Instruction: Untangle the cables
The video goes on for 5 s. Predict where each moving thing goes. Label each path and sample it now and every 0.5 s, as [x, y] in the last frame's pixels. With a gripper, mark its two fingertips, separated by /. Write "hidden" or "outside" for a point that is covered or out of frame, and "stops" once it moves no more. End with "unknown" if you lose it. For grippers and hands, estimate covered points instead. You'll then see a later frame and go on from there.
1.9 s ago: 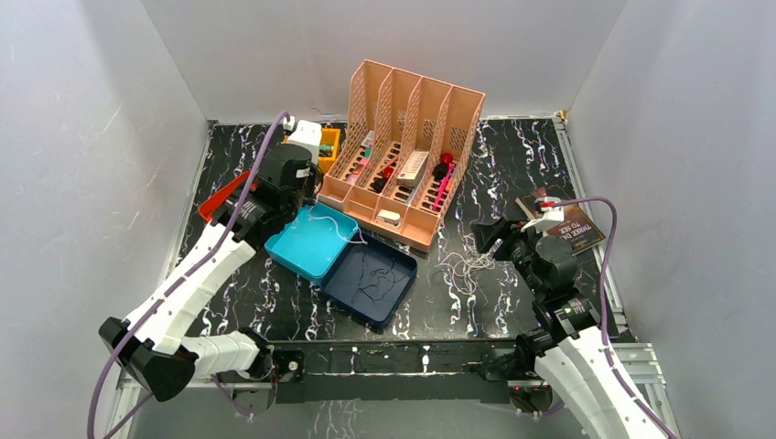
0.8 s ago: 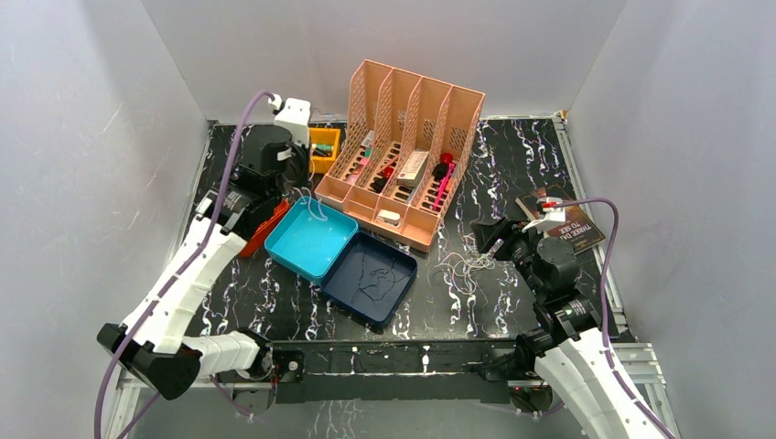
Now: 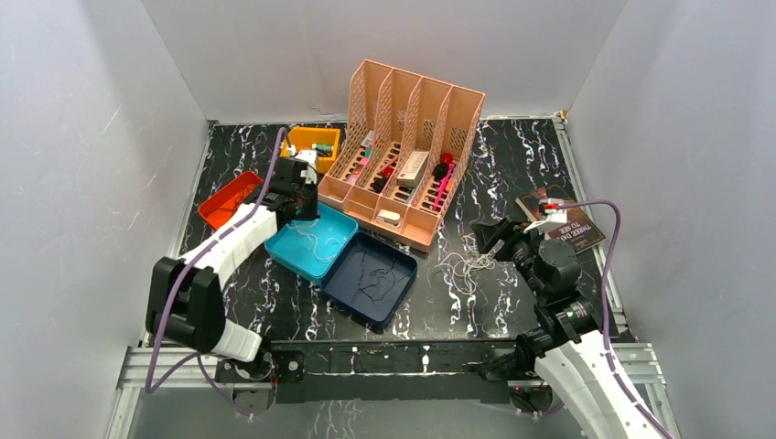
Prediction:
white cable: [469, 262] [469, 262] [469, 262] [469, 262] [469, 262] [469, 262] [469, 262] [469, 262] [464, 249] [463, 242] [466, 233]
white cable: [460, 270] [460, 270] [460, 270] [460, 270] [460, 270] [460, 270] [462, 269] [462, 269] [458, 255] stops
robot's left gripper: [315, 211]/[316, 211] [312, 220]/[327, 220] [308, 211]/[331, 212] [316, 206]/[339, 209] [392, 230]/[411, 245] [446, 242]/[457, 261] [450, 255]/[456, 267] [454, 257]/[454, 259] [467, 223]/[468, 224] [470, 201]/[471, 202] [474, 199]/[475, 200]
robot's right gripper: [474, 223]/[496, 225] [475, 224]/[496, 226] [475, 225]/[497, 227] [470, 240]/[490, 246] [476, 234]/[498, 243] [489, 225]/[508, 233] [488, 226]/[507, 234] [490, 228]/[510, 237] [494, 228]/[517, 228] [472, 230]/[495, 217] [463, 219]/[482, 208]

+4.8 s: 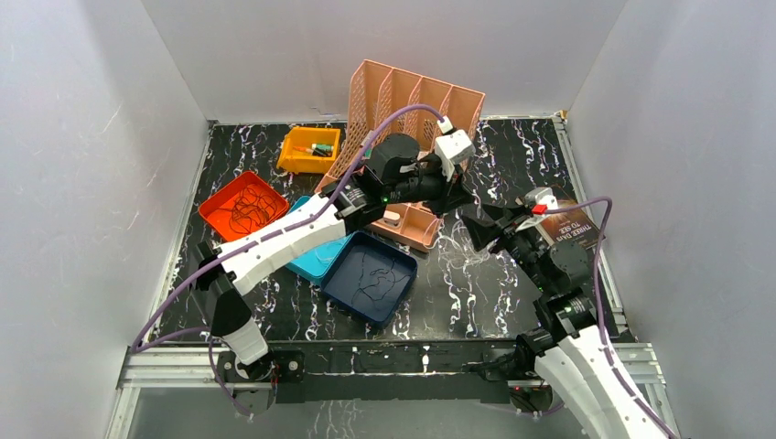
white cable: [464, 239] [469, 222] [474, 205] [463, 198] [449, 184] [379, 178] [330, 203] [320, 215] [314, 221] [313, 224] [315, 227]
white cable: [457, 251] [451, 257] [445, 263] [441, 274] stops
robot's left gripper: [475, 198]/[476, 200] [486, 180]/[487, 181] [487, 147]/[488, 149] [479, 135]/[480, 137] [452, 133]/[453, 135] [401, 110]/[403, 112] [333, 101]/[335, 102] [305, 136]/[307, 137] [294, 161]/[296, 161] [297, 200]/[299, 201] [317, 200]/[319, 200]
robot's right gripper: [462, 213]/[481, 204] [462, 202]/[471, 199] [481, 222]/[489, 224] [478, 222]/[496, 222] [473, 230]/[492, 222] [471, 231]/[490, 224] [469, 232]/[488, 225] stops

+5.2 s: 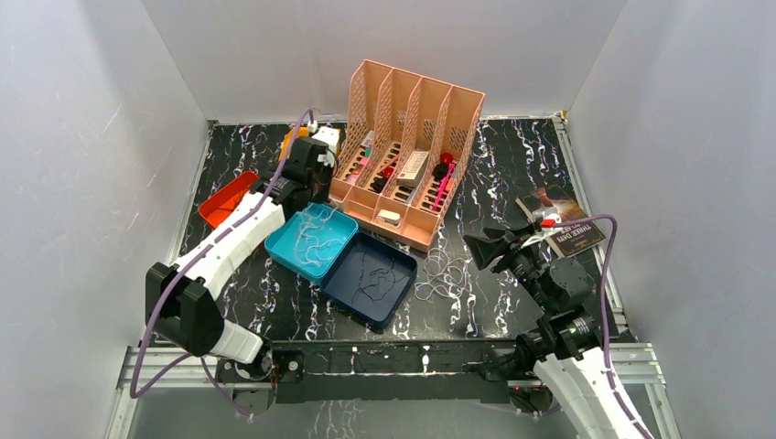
robot's left gripper: [319, 188]/[321, 189] [318, 191]/[319, 191] [303, 221]/[305, 222] [308, 225]/[309, 226] [300, 215]/[312, 217] [302, 209]/[320, 211] [345, 219]/[363, 224] [351, 220]/[369, 225] [353, 221]/[371, 226] [354, 222]/[371, 227] [367, 216]/[383, 223]
robot's right gripper: [465, 234]/[483, 228] [466, 235]/[484, 229] [462, 240]/[480, 234] [464, 239]/[482, 233] [463, 239]/[481, 234] [473, 235]/[492, 236] [455, 257]/[472, 259] [444, 268]/[456, 269] [440, 281]/[454, 280] [448, 276]/[448, 276] [462, 239]/[462, 239]

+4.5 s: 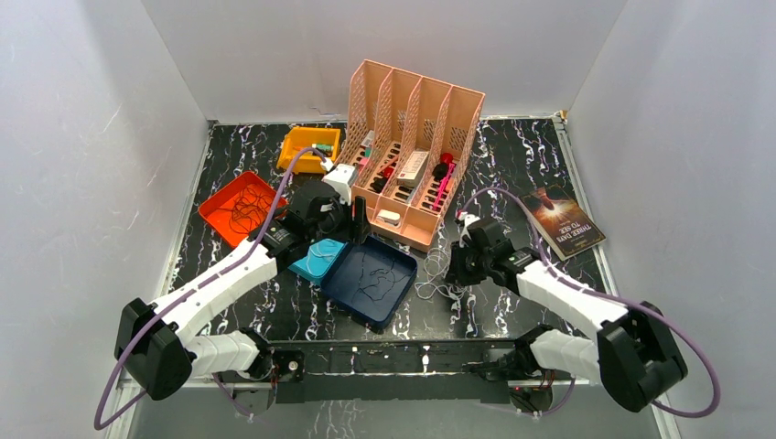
white cable: [439, 275] [441, 263] [445, 258] [444, 256] [445, 254] [449, 250] [451, 247] [454, 243] [477, 228] [495, 228] [487, 236]
robot's left gripper: [354, 222]/[371, 227] [364, 217]/[380, 224] [404, 222]/[419, 233] [424, 226]/[438, 238] [423, 219]/[438, 232] [433, 212]/[447, 230] [453, 212]/[464, 232] [479, 225]/[487, 240] [482, 250]/[486, 256] [474, 257]/[475, 258] [465, 231]/[466, 233]
robot's right gripper: [446, 279]/[447, 279] [460, 245]/[460, 245] [472, 224]/[472, 224] [461, 219]/[461, 219] [463, 213]/[463, 213] [474, 188]/[474, 188] [480, 178]/[480, 178] [483, 169]/[483, 169] [508, 131]/[508, 131] [558, 121]/[558, 121] [563, 148]/[563, 148]

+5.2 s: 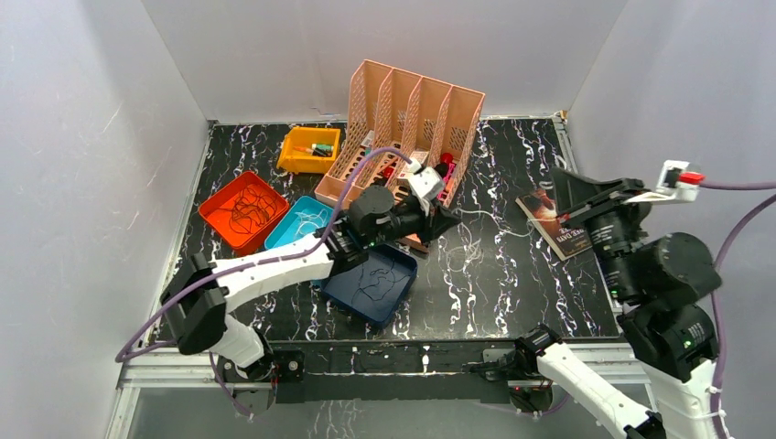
white cable: [478, 236] [462, 203] [425, 186] [341, 208] [320, 218] [315, 226] [317, 233] stops
robot's left gripper: [461, 218]/[461, 219] [443, 166]/[444, 167] [405, 142]/[407, 143] [305, 176]/[307, 176] [275, 208]/[277, 208] [291, 222]/[292, 222] [298, 240]/[299, 239] [282, 223]/[302, 218] [259, 214]/[288, 207] [266, 215]/[295, 209] [293, 211]/[319, 211]
robot's right gripper: [552, 166]/[552, 166] [521, 216]/[522, 216] [463, 209]/[463, 209] [382, 206]/[382, 206] [336, 208]/[336, 208] [325, 217]/[325, 217] [319, 225]/[319, 225] [324, 228]/[324, 228] [315, 225]/[315, 225] [325, 225]/[336, 218] [363, 231]/[377, 224]

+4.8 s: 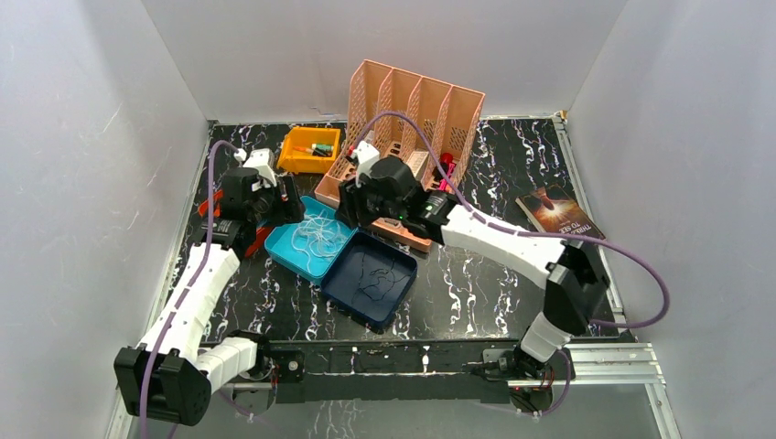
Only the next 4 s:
robot's left gripper: [276, 209]/[303, 206] [301, 218]/[323, 219] [304, 226]/[305, 226] [297, 242]/[298, 242] [289, 222]/[302, 222] [278, 211]/[303, 210] [269, 222]/[304, 217] [258, 226]/[294, 217] [236, 237]/[272, 221]
robot's right gripper: [335, 215]/[349, 207] [383, 242]/[395, 237] [394, 252]/[406, 247] [394, 253]/[406, 249] [396, 252]/[409, 247] [419, 232]/[440, 225] [458, 226]/[494, 221] [464, 233]/[501, 230] [468, 234]/[505, 233]

